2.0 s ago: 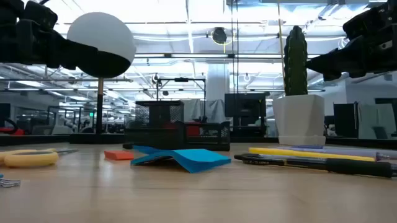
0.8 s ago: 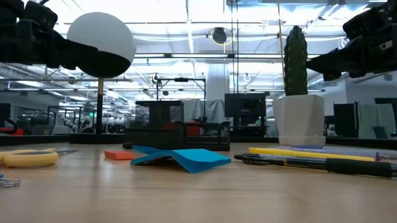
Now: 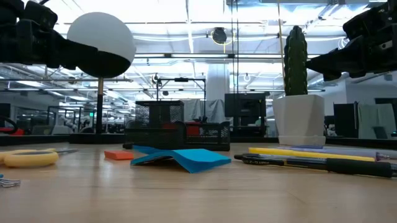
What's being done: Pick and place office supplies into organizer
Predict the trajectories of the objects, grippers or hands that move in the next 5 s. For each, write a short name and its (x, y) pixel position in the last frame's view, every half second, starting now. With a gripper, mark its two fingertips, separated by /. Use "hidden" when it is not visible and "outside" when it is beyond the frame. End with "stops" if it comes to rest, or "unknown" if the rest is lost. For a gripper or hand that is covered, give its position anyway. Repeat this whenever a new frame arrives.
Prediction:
robot's right gripper: (312, 67)/(307, 70) (312, 67)/(307, 70) (312, 67)/(307, 70) (312, 67)/(307, 70) (312, 67)/(307, 70) (312, 67)/(307, 70) (312, 67)/(307, 70) (312, 67)/(307, 70) (311, 58)/(306, 62) (311, 55)/(306, 59) (311, 35)/(306, 40)

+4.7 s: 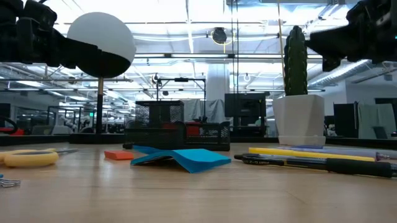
robot's right gripper: (311, 37)/(305, 43) (311, 35)/(306, 40) (310, 39)/(305, 45) (298, 47)/(297, 53) (286, 31)/(286, 37) (296, 48)/(299, 52) (299, 62)/(302, 66) (308, 76)/(311, 79) (314, 98)/(316, 99) (326, 128)/(329, 128) (324, 143)/(326, 143)

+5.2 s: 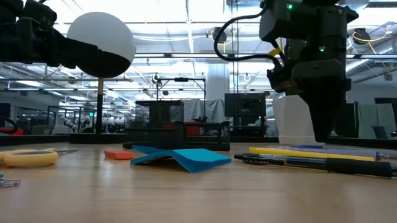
gray pen with purple cap: (340, 151) (340, 151) (339, 150) (337, 147) (334, 144) (320, 140) (288, 129) (244, 104) (211, 76) (193, 53) (189, 45)
robot's right gripper: (321, 143)/(323, 143) (323, 155)/(324, 154) (328, 162)/(328, 160) (328, 162)/(328, 162) (323, 153)/(323, 153) (302, 141)/(302, 141) (269, 128)/(269, 129) (226, 97)/(226, 99) (196, 66)/(196, 68) (187, 45)/(187, 47) (186, 36)/(186, 38)

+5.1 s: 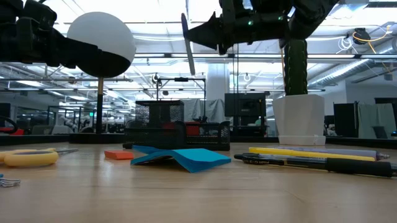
gray pen with purple cap: (189, 44) (177, 59) (176, 66) (176, 67) (176, 69) (176, 69) (176, 70) (172, 113) (159, 125) stops
robot's right gripper: (184, 39)/(184, 40) (175, 55)/(176, 56) (174, 59)/(175, 61) (174, 59)/(175, 61) (174, 61)/(175, 63) (173, 62)/(175, 64) (173, 63)/(175, 65) (173, 62)/(175, 66) (173, 60)/(175, 63) (180, 53)/(183, 56) (197, 42)/(201, 45)

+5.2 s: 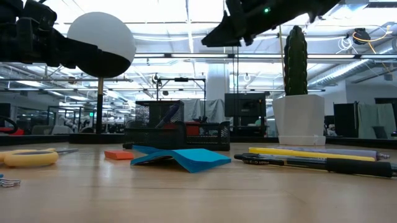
robot's right gripper: (205, 44)/(209, 46) (218, 61)/(222, 63) (231, 67)/(235, 69) (260, 81)/(265, 82) (281, 98)/(286, 100) (317, 105)/(322, 105) (311, 123)/(318, 122) (316, 127)/(322, 125) (325, 132)/(331, 129) (288, 133)/(296, 132) (280, 147)/(287, 145)

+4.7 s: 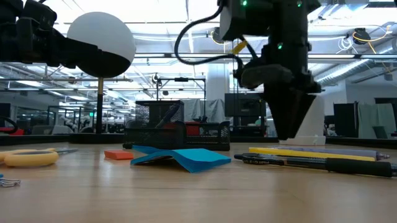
lavender pen: (329, 153) (333, 153) (334, 153) (334, 152) (334, 149) (325, 141) (300, 136) (249, 115) (190, 99) (133, 148) (132, 148)
robot's right gripper: (284, 141)/(292, 139) (286, 155)/(293, 152) (297, 168)/(303, 165) (300, 168)/(302, 167) (298, 164)/(299, 163) (280, 140)/(281, 141) (256, 134)/(257, 135) (212, 108)/(213, 110) (166, 62)/(167, 63) (158, 48)/(158, 48) (158, 45)/(158, 45)

